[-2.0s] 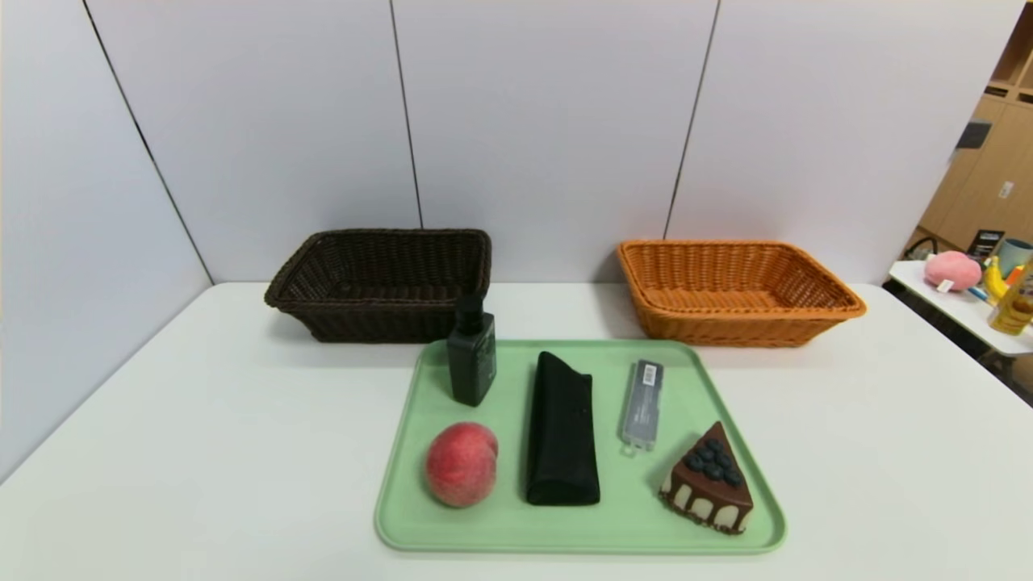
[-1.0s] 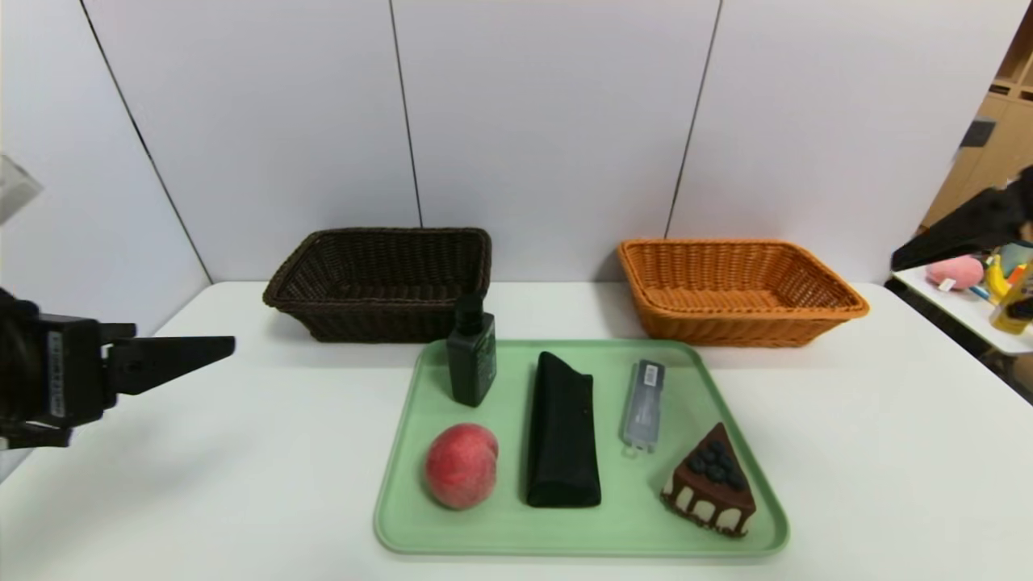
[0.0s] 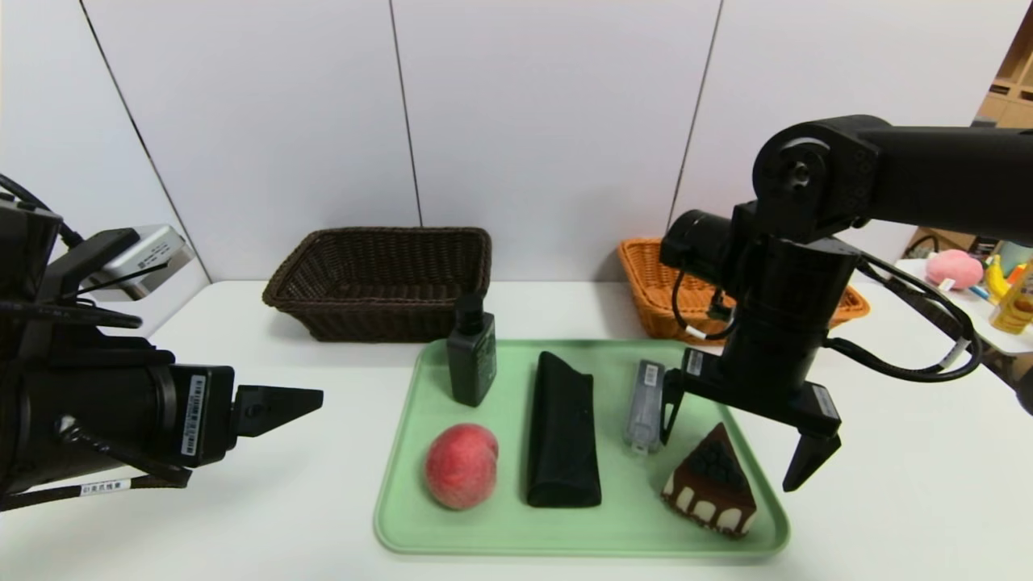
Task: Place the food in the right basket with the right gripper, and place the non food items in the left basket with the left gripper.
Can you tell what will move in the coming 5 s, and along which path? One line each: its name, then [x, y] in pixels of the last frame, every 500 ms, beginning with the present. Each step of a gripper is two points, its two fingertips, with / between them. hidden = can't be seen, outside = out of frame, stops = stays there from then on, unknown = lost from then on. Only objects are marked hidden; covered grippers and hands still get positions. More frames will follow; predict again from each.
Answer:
chocolate cake slice: [709, 483] [709, 483] [710, 486] [722, 439] [731, 277] [730, 182] [722, 230] [714, 278] hidden hidden hidden
left gripper: [323, 397]/[234, 378] [310, 403]/[216, 383] [290, 415]/[189, 399] [276, 424]/[174, 410] [268, 429]/[167, 414] [264, 429]/[164, 413] [262, 425]/[161, 409] [260, 420]/[159, 406] [256, 415]/[152, 401] [250, 409]/[145, 397] [258, 399]/[153, 384]
right gripper: [663, 442]/[788, 489] [663, 462]/[782, 508] [681, 475]/[751, 499] [694, 425]/[766, 454] [713, 262]/[764, 299] [717, 159]/[752, 202] [701, 188]/[737, 234] [684, 217]/[723, 266] [612, 265]/[675, 310] [525, 318]/[618, 356] [455, 389]/[565, 415]

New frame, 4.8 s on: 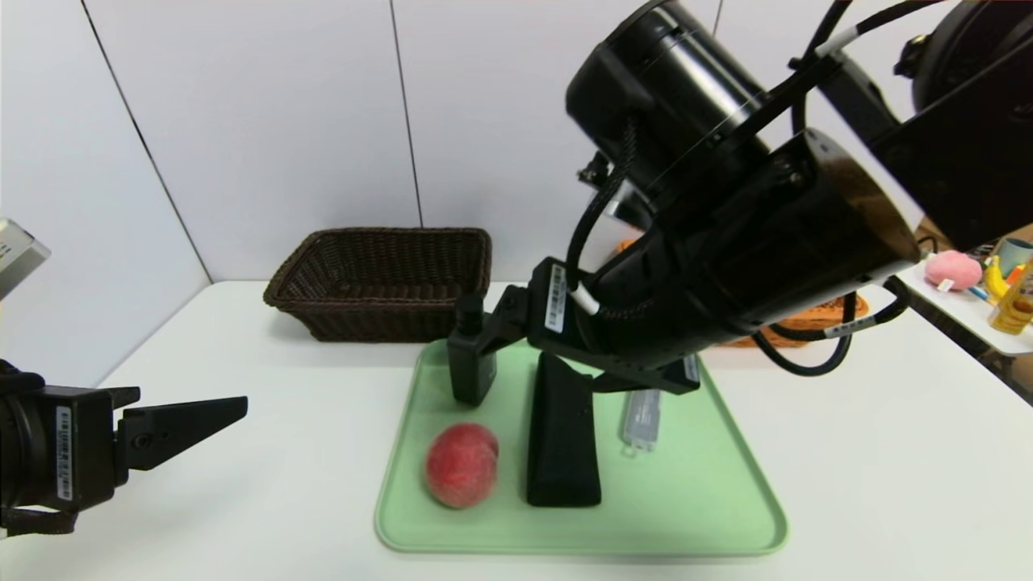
red peach: [462, 465] [462, 465] [462, 465] [462, 465] [462, 465] [462, 465] [460, 465] [463, 435] [516, 293] [690, 175] [749, 232]
left gripper: [247, 405]/[140, 394] [260, 406]/[155, 393] [263, 413]/[160, 402] [265, 416]/[161, 404] [264, 417]/[161, 406] [263, 421]/[158, 410] stops
right gripper: [473, 350]/[584, 384] [431, 411]/[542, 430] [412, 429]/[523, 447] [408, 438]/[518, 457] [407, 447]/[515, 464] [410, 450]/[507, 465] [424, 451]/[495, 465] [426, 419]/[501, 436] [471, 266]/[556, 299] [657, 149]/[714, 193] [721, 214]/[768, 245]

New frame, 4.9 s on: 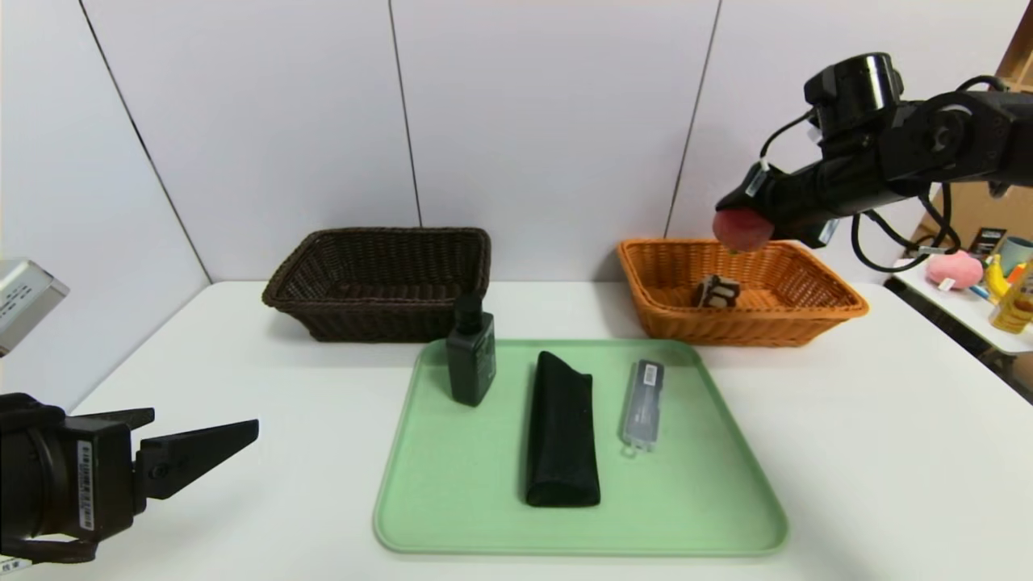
red peach: [744, 226] [761, 250] [749, 273] [761, 288] stops
left gripper: [258, 428]/[155, 415] [261, 431]/[158, 416] [261, 429]/[158, 416] [260, 411]/[155, 398] [337, 369]/[250, 353] [420, 353]/[345, 335] [488, 413]/[401, 402] [506, 378]/[419, 373] [508, 370]/[423, 366] [511, 362]/[427, 359] [513, 358]/[429, 353]
right gripper: [717, 207]/[763, 239] [732, 235]/[782, 263] [726, 247]/[784, 278] [728, 230]/[790, 265] [751, 230]/[838, 270] [778, 236]/[886, 280] [799, 255]/[912, 303] [794, 259]/[907, 306] [787, 263]/[898, 311] [777, 266]/[886, 312] [759, 265]/[862, 297]

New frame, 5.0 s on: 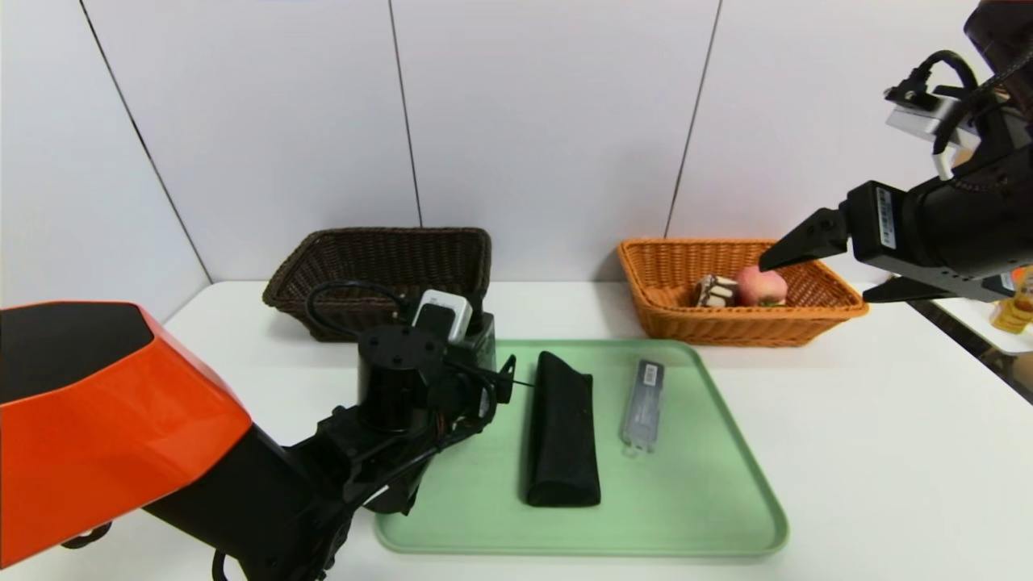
black pump bottle: [471, 353] [471, 353] [471, 353] [474, 350] [478, 347] [461, 253] [319, 138] [305, 198] [330, 242] [336, 258] [338, 263]
left gripper: [513, 358]/[429, 353] [518, 357]/[432, 352] [517, 352]/[434, 349] [508, 350]/[443, 346] [499, 347]/[454, 342] [489, 272]/[437, 267] [345, 146]/[298, 152] [329, 202]/[287, 207] [351, 241]/[312, 246] [359, 253]/[316, 258] [361, 231]/[307, 235]
right gripper: [759, 265]/[862, 297] [733, 281]/[795, 286] [737, 304]/[791, 301] [744, 314]/[798, 311] [751, 323]/[807, 320] [755, 325]/[814, 322] [751, 326]/[809, 323] [747, 329]/[805, 326] [742, 334]/[800, 330] stops

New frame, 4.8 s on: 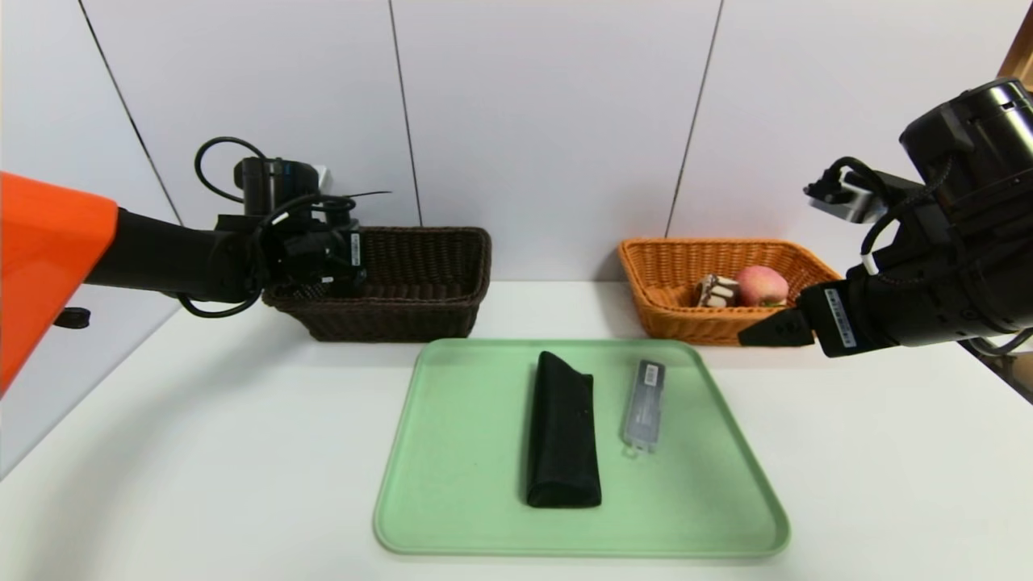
black glasses case: [563, 432] [563, 432] [563, 432] [563, 432] [563, 432] [563, 432] [563, 432] [563, 432] [562, 432] [547, 408] [502, 335]
left gripper: [363, 255]/[315, 260] [358, 194]/[296, 198] [353, 134]/[278, 137] [479, 240]/[385, 239] [604, 345]/[492, 341] [643, 417]/[535, 399] [646, 428]/[539, 410] [627, 428]/[537, 414] [608, 428]/[534, 418] [582, 400]/[519, 393] [542, 317]/[478, 309]
right gripper: [738, 337]/[794, 334] [740, 337]/[797, 333] [743, 336]/[799, 332] [741, 335]/[807, 333] [739, 334]/[815, 334] [736, 350]/[835, 356] [730, 365]/[826, 378] [731, 361]/[828, 375] [733, 357]/[830, 372] [723, 349]/[819, 368] [688, 331]/[783, 363]

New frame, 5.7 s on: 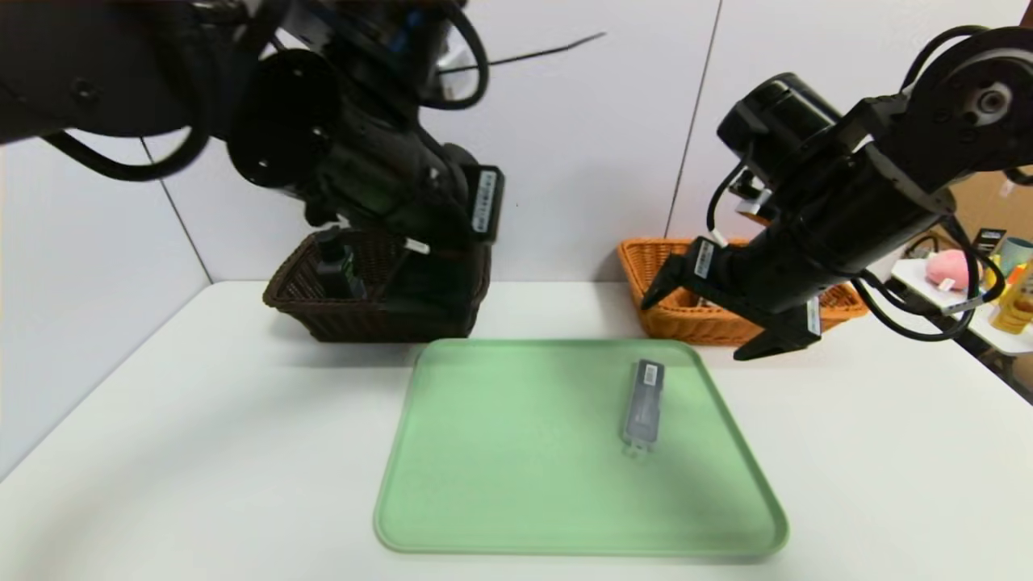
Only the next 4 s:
black glasses case: [442, 237] [367, 185] [375, 206] [383, 225] [385, 232] [386, 239] [391, 245] stops
left gripper: [487, 207]/[423, 197] [408, 151]/[346, 155] [408, 181]/[354, 183] [414, 202]/[359, 202] [415, 204]/[356, 205] [417, 206]/[352, 207] [409, 194]/[334, 194] [377, 206]/[299, 199] [350, 258]/[274, 247]
right gripper: [641, 307]/[734, 357] [632, 340]/[727, 383] [626, 352]/[720, 393] [622, 360]/[716, 401] [620, 363]/[712, 404] [618, 367]/[709, 407] [616, 374]/[709, 411] [618, 387]/[711, 419] [613, 397]/[705, 424]

